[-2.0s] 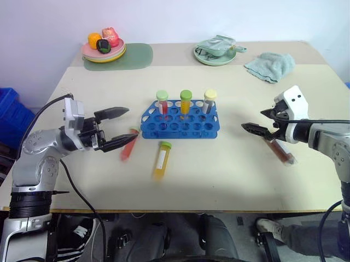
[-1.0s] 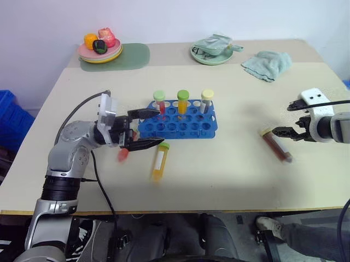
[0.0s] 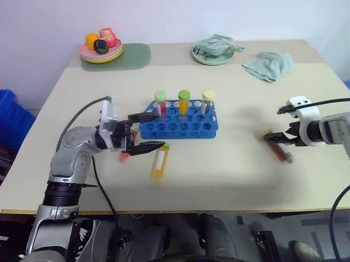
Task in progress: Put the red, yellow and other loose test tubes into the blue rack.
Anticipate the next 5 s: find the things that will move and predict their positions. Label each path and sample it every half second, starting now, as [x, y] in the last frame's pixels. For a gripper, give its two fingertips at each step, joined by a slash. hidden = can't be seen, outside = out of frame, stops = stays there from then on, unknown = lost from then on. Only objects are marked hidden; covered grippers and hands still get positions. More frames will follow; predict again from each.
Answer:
brown test tube with cream cap: [278, 146] [273, 149] [275, 148] [274, 148] [269, 127] [249, 97] [216, 98] [202, 107] [205, 110] [203, 112] [202, 115]
red test tube with pale green cap: [129, 144] [129, 144] [129, 144] [129, 144] [128, 144] [126, 145] [123, 147] stops
left gripper: [160, 116]/[165, 142] [161, 115]/[165, 142] [160, 116]/[165, 143] [160, 116]/[165, 143] [159, 114]/[164, 140] [152, 111]/[158, 137] [143, 113]/[148, 137] [138, 113]/[144, 138] [136, 114]/[142, 139] stops
right gripper: [263, 138]/[284, 132] [255, 145]/[275, 139] [261, 148]/[275, 142] [263, 148]/[274, 143] [259, 126]/[271, 122] [239, 95]/[254, 92] [207, 96]/[222, 94] [195, 105]/[209, 103] [197, 108]/[211, 105] [196, 110]/[209, 108] [195, 113]/[208, 111]

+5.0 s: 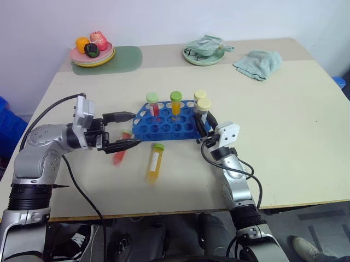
brown test tube with cream cap: [202, 115] [204, 116] [206, 118] [208, 119] [209, 119] stops
yellow test tube with green cap: [156, 162] [157, 162] [158, 162] [159, 162] [160, 161] [161, 161] [161, 161] [161, 161] [161, 161] [165, 163] [166, 163]
left gripper: [136, 116]/[142, 141] [137, 123]/[147, 144] [138, 130]/[151, 147] [142, 136]/[159, 150] [147, 146]/[162, 151] [154, 150]/[170, 148] [162, 152]/[175, 152] [162, 153]/[173, 154] [167, 155]/[180, 158] [165, 156]/[174, 158] [165, 157]/[174, 158]
right gripper: [195, 113]/[208, 111] [206, 119]/[218, 107] [217, 124]/[229, 103] [224, 129]/[235, 98] [221, 128]/[232, 98] [219, 129]/[230, 100] [217, 133]/[228, 105] [217, 140]/[225, 112] [219, 156]/[224, 126] [219, 154]/[225, 126] [219, 153]/[226, 124]

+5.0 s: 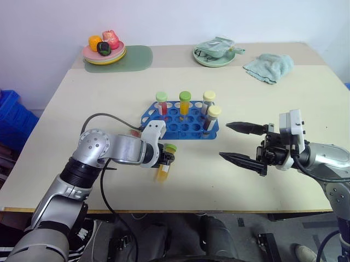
yellow test tube with green cap: [166, 163] [163, 160] [171, 144] [174, 120] [177, 113] [182, 113] [187, 113] [187, 114] [186, 114] [186, 120] [184, 121]
left gripper: [165, 157]/[174, 158] [163, 154]/[171, 156] [173, 135]/[181, 142] [172, 112]/[182, 122] [172, 105]/[185, 113] [177, 106]/[189, 113] [183, 106]/[194, 112] [183, 107]/[194, 113] [182, 107]/[192, 114] [174, 100]/[190, 116] [157, 94]/[178, 114]
right gripper: [219, 153]/[226, 124] [219, 152]/[226, 123] [225, 156]/[231, 127] [226, 151]/[235, 123] [228, 147]/[238, 120] [229, 144]/[241, 118] [231, 142]/[243, 117] [231, 142]/[245, 117] [233, 142]/[247, 117] [233, 141]/[247, 117] [231, 138]/[246, 113]

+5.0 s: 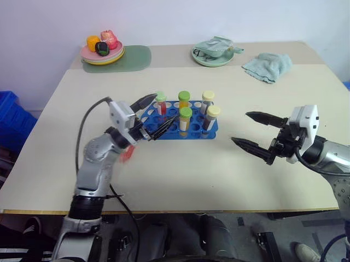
red test tube with pale green cap: [130, 145] [130, 145] [130, 145] [130, 145] [128, 146] [128, 146] [130, 145] [128, 144] [115, 133] [128, 97] [145, 105]
left gripper: [157, 94]/[178, 114] [126, 115]/[147, 130] [107, 123]/[129, 131] [115, 135]/[132, 139] [127, 139]/[141, 145] [128, 142]/[141, 149] [129, 143]/[137, 146] [127, 141]/[134, 144] [115, 131]/[122, 133] [123, 97]/[136, 99] [140, 102]/[153, 109]
right gripper: [231, 138]/[246, 113] [229, 137]/[242, 112] [227, 137]/[240, 111] [226, 137]/[239, 111] [225, 136]/[239, 111] [225, 136]/[239, 112] [225, 136]/[239, 111] [225, 135]/[239, 110] [226, 135]/[240, 110] [227, 133]/[241, 109] [231, 133]/[245, 108]

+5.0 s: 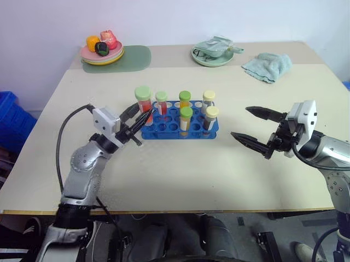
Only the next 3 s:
red test tube with pale green cap: [145, 105] [155, 109] [161, 112] [160, 113] [160, 114] [161, 117] [161, 121]
left gripper: [140, 102]/[153, 109] [151, 105]/[162, 112] [155, 109]/[167, 115] [155, 110]/[166, 115] [148, 111]/[159, 118] [130, 112]/[144, 122] [112, 112]/[128, 127]

